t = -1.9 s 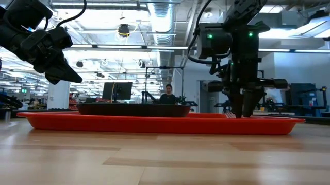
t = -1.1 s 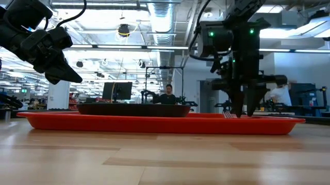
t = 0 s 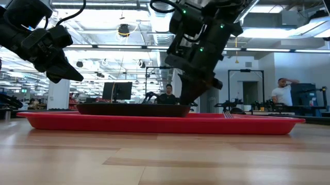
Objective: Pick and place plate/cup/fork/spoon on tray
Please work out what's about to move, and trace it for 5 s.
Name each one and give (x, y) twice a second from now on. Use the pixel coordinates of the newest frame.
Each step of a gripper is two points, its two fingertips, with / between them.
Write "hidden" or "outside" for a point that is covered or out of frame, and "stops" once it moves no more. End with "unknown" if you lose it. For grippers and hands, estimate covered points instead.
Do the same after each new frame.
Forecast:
dark round plate: (134, 110) (139, 110) (143, 110) (148, 110) stops
robot's left gripper: (82, 78)/(82, 78) (82, 79)/(82, 79) (82, 79)/(82, 79) (82, 79)/(82, 79) (84, 75)/(84, 75) (87, 72)/(87, 72) (92, 74)/(93, 74) (72, 87)/(73, 88) (67, 102)/(73, 105) (65, 107)/(72, 109) (65, 113)/(72, 115)
robot's right gripper: (179, 106)/(180, 106) (185, 108)/(186, 109) (187, 109)/(188, 109) (192, 110)/(193, 110) (179, 78)/(179, 79) (196, 64)/(196, 64) (203, 60)/(203, 60) stops

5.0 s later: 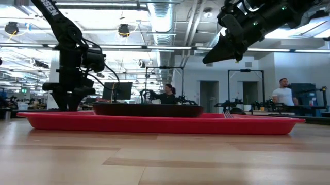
metal spoon: hidden hidden hidden (85, 83) (97, 79) (116, 71) (135, 64) (133, 63) (130, 63) (133, 73) (136, 75)
robot's left gripper: (65, 113)/(72, 115) (62, 120)/(65, 120) (64, 113)/(65, 113) (77, 95)/(77, 95) (103, 65)/(103, 65) (128, 63)/(128, 63) (133, 67)/(133, 67) (134, 67)/(134, 67) (127, 66)/(127, 66) (122, 74)/(122, 74) (135, 73)/(135, 73)
robot's right gripper: (203, 60)/(203, 60) (203, 60)/(203, 60) (203, 60)/(203, 60) (202, 60)/(202, 60) (189, 48)/(189, 48) (153, 32)/(156, 38) (148, 40)/(154, 46) (147, 43)/(153, 48) (148, 47)/(154, 53) (148, 43)/(152, 50) (160, 55)/(164, 62)

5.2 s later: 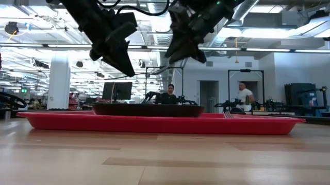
metal spoon: (137, 74) (139, 72) (140, 69) (172, 76) (204, 82) (224, 92) (226, 105) (223, 111) (220, 115) stops
robot's left gripper: (133, 74)/(133, 74) (136, 72)/(136, 72) (138, 70)/(138, 70) (137, 70)/(138, 70) (120, 57)/(121, 55) (118, 37)/(118, 37) stops
robot's right gripper: (162, 57)/(167, 63) (168, 57)/(174, 65) (160, 58)/(164, 65) (161, 62)/(161, 63) (192, 57)/(192, 57) (224, 77)/(224, 77) (222, 95)/(222, 96) (218, 107)/(217, 108) (215, 114)/(213, 116) stops

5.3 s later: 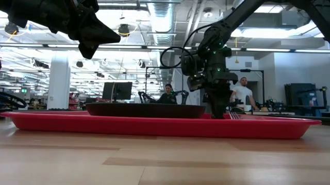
robot's left gripper: (119, 38)/(119, 38) (119, 39)/(119, 39) (118, 41)/(118, 41) (117, 46)/(117, 46) (116, 48)/(116, 48) (107, 46)/(107, 46) (43, 25)/(43, 25) outside outside stops
robot's right gripper: (219, 118)/(216, 121) (215, 101)/(212, 104) (222, 109)/(222, 109) (217, 117)/(217, 117) (213, 116)/(213, 116) (203, 91)/(204, 91) (194, 50)/(194, 50) (192, 41)/(192, 41) stops

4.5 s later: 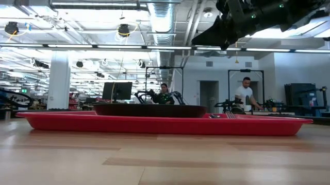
blue faceted cup: hidden hidden hidden hidden (5, 87) (15, 89) (32, 91) (34, 92) (32, 93) (48, 93) (78, 93)
robot's left gripper: outside outside outside outside outside (14, 67)/(14, 67) (35, 72)/(33, 72) (43, 57)/(39, 56) (32, 68)/(24, 67) (27, 70)/(26, 70) (82, 56)/(82, 56)

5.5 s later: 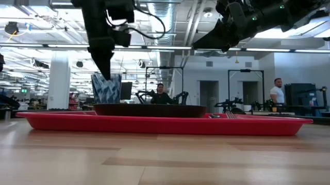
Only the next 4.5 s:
blue faceted cup: (107, 92) (110, 94) (112, 96) stops
robot's left gripper: (107, 77)/(107, 77) (113, 82)/(113, 82) (115, 82)/(115, 82) (115, 82)/(115, 82) (115, 80)/(116, 80) (121, 55)/(122, 55) (120, 26)/(119, 25) (101, 25)/(100, 23) (89, 33)/(87, 32) (88, 42)/(87, 40)
robot's right gripper: (193, 44)/(193, 44) (194, 44)/(194, 44) (194, 44)/(194, 44) (194, 44)/(194, 44) (194, 44)/(194, 45) (194, 45)/(194, 45) (196, 43)/(196, 43) (223, 42)/(223, 42) (246, 47)/(246, 48) (254, 50)/(254, 50)

